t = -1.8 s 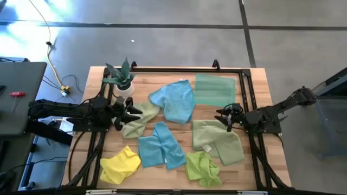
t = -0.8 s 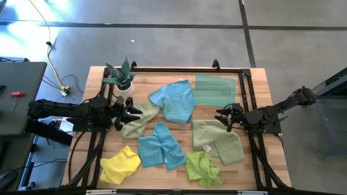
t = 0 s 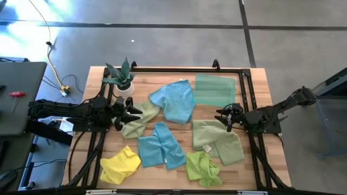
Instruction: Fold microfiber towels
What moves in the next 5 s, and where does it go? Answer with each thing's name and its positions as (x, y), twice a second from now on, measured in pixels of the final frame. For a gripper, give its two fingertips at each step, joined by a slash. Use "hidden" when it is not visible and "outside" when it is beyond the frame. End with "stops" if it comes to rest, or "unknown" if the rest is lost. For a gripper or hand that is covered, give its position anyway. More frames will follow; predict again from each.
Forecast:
robot's left gripper: (143, 114)/(141, 118) (143, 106)/(143, 110) (141, 118)/(139, 122) (139, 119)/(136, 121) (132, 110)/(127, 113) (139, 116)/(135, 120) (157, 128)/(155, 133) (167, 138)/(168, 144) (156, 144)/(159, 149) (138, 144)/(141, 148) (143, 128)/(146, 132)

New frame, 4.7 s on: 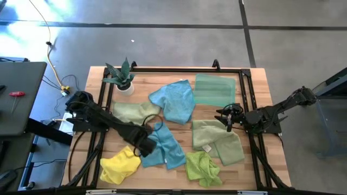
yellow towel: (120, 165) (120, 165) (120, 165) (120, 165) (120, 165) (119, 164) (118, 164) (116, 157) (115, 148) stops
robot's left gripper: (138, 137)/(142, 142) (144, 126)/(147, 131) (139, 123)/(142, 127) (131, 117)/(134, 121) (140, 124)/(143, 128) (133, 155)/(137, 159) (120, 170)/(124, 173) (116, 143)/(121, 146) (127, 140)/(132, 144) (149, 137)/(152, 142) (172, 126)/(175, 131)

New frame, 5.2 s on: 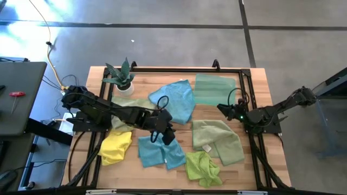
pale green towel with tag: (218, 141) (218, 141) (218, 141) (218, 141) (219, 141) (230, 151) (235, 154) (235, 154) (235, 153) (236, 151) (236, 149)
lime green towel: (203, 169) (203, 169) (203, 169) (203, 169) (203, 169) (206, 173) (207, 175) (207, 175) (211, 174) (226, 166) (226, 164)
robot's left gripper: (173, 126)/(175, 131) (175, 123)/(178, 128) (173, 116)/(175, 120) (162, 109)/(163, 114) (158, 113)/(159, 118) (157, 113)/(158, 118) (157, 113)/(158, 119) (156, 119)/(156, 125) (154, 124)/(154, 130) (156, 129)/(157, 135) (157, 132)/(158, 138)
robot's right gripper: (217, 106)/(218, 105) (220, 102)/(219, 101) (210, 117)/(213, 112) (204, 132)/(207, 127) (209, 139)/(214, 135) (227, 153)/(232, 148) (213, 151)/(217, 145) (207, 173)/(206, 164) (209, 178)/(207, 170) (233, 162)/(235, 154) (217, 160)/(220, 152)

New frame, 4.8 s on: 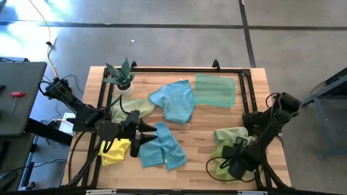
light blue towel: (175, 101) (175, 101) (175, 101) (175, 101) (175, 98) (174, 93) stops
robot's left gripper: (158, 130)/(158, 137) (155, 134)/(156, 140) (152, 142)/(154, 147) (147, 145)/(149, 151) (142, 128)/(144, 133) (138, 111)/(141, 115) (140, 115)/(142, 120) (137, 127)/(139, 132) (137, 136)/(139, 142) (135, 145)/(137, 151) (133, 147)/(134, 153)
robot's right gripper: (231, 160)/(233, 152) (204, 153)/(208, 146) (193, 133)/(198, 128) (181, 123)/(186, 119) (173, 117)/(178, 113) (170, 96)/(175, 93) (166, 109)/(169, 105) (169, 135)/(173, 131) (171, 149)/(176, 145) (164, 164)/(170, 159) (165, 169)/(171, 164)

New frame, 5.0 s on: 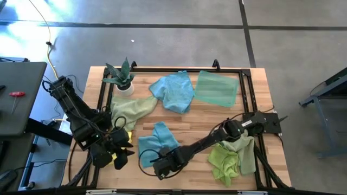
teal blue towel: (161, 148) (162, 147) (162, 147) (163, 146) (165, 150) (167, 153) (170, 155) stops
robot's left gripper: (133, 147)/(134, 153) (133, 146)/(135, 152) (133, 146)/(135, 151) (133, 147)/(134, 152) (135, 144)/(136, 150) (139, 138)/(139, 144) (139, 138)/(139, 145) (138, 139)/(138, 146) (132, 137)/(133, 143) stops
robot's right gripper: (165, 169)/(171, 164) (166, 165)/(172, 159) (176, 159)/(181, 152) (179, 160)/(181, 157) (180, 163)/(180, 163) (181, 166)/(181, 166) (180, 168)/(182, 164) (180, 172)/(182, 168) (177, 176)/(182, 172) (183, 171)/(189, 168) (188, 174)/(188, 173)

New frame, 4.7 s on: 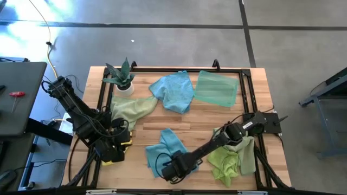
teal blue towel: (170, 155) (170, 155) (170, 155) (170, 155) (170, 156) (171, 157) (170, 157) (168, 157) (163, 156) (156, 155) (157, 153)
robot's left gripper: (132, 138)/(132, 144) (132, 137)/(133, 143) (147, 137)/(146, 144) (155, 148)/(153, 154) (167, 155)/(164, 161) (175, 159)/(173, 165) (178, 149)/(176, 154) (177, 143)/(175, 147) (172, 147)/(171, 147) (162, 143)/(162, 143) (162, 143)/(162, 146)
robot's right gripper: (185, 173)/(189, 169) (188, 174)/(188, 174) (186, 168)/(186, 168) (184, 171)/(184, 171) (184, 173)/(184, 173) (182, 175)/(182, 175) (182, 176)/(182, 176) (184, 179)/(184, 179) (187, 174)/(187, 174) (186, 156)/(186, 156) (183, 149)/(183, 149)

